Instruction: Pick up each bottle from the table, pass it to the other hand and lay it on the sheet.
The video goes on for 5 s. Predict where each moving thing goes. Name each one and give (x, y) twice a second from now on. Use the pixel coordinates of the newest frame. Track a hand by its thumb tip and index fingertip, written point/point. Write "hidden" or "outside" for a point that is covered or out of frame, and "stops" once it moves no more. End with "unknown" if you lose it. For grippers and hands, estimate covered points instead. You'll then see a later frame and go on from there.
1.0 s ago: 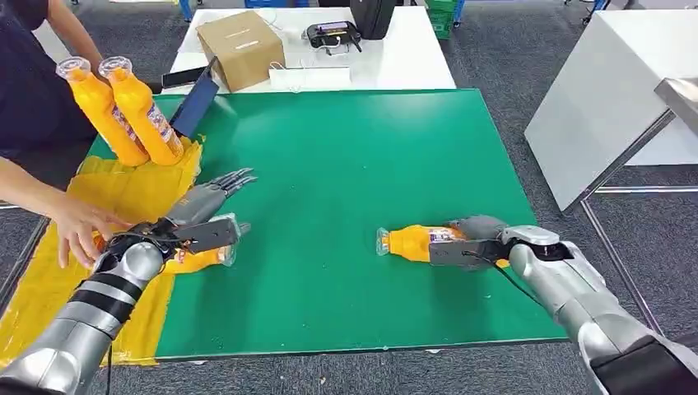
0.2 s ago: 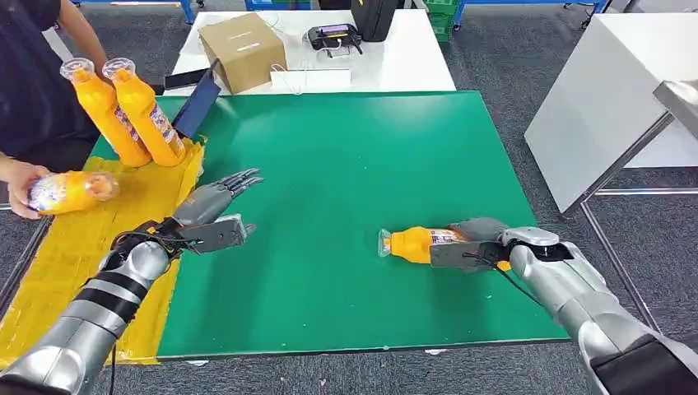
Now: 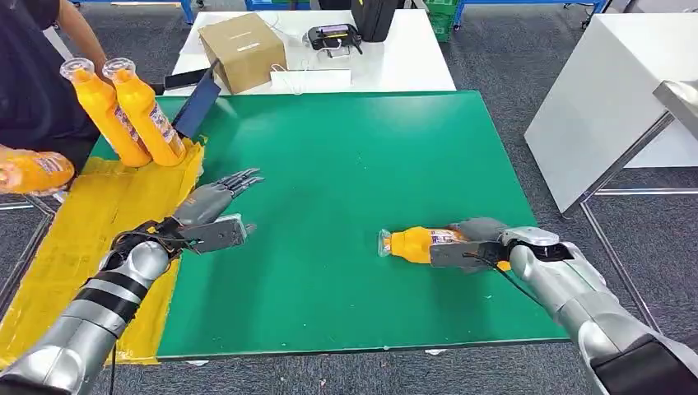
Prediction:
orange juice bottle: (27, 171) (52, 129) (65, 115) stops
orange juice bottle: (445, 244) (418, 247) (310, 181) (304, 184) (252, 217) (222, 232) (218, 234) (213, 227) (174, 213) (118, 252) (120, 275)
left robot hand: (255, 228)/(263, 179) (264, 235)/(275, 187) (204, 236)/(222, 170) (234, 245)/(222, 172) (239, 246)/(227, 173) (242, 253)/(243, 194) (246, 254)/(243, 206) (244, 237)/(227, 192) (205, 226)/(173, 181) (170, 259)/(167, 217) (172, 283)/(188, 239)
right robot hand: (450, 261)/(446, 226) (428, 267)/(421, 228) (311, 225)/(333, 167) (305, 232)/(329, 173) (273, 267)/(279, 203) (246, 287)/(251, 219) (240, 292)/(247, 222) (245, 291)/(249, 210) (292, 290)/(289, 199) (369, 261)/(367, 171) (418, 233)/(398, 152)
human hand: (13, 151)/(3, 185) (74, 156)/(92, 170) (80, 147)/(96, 165) stops

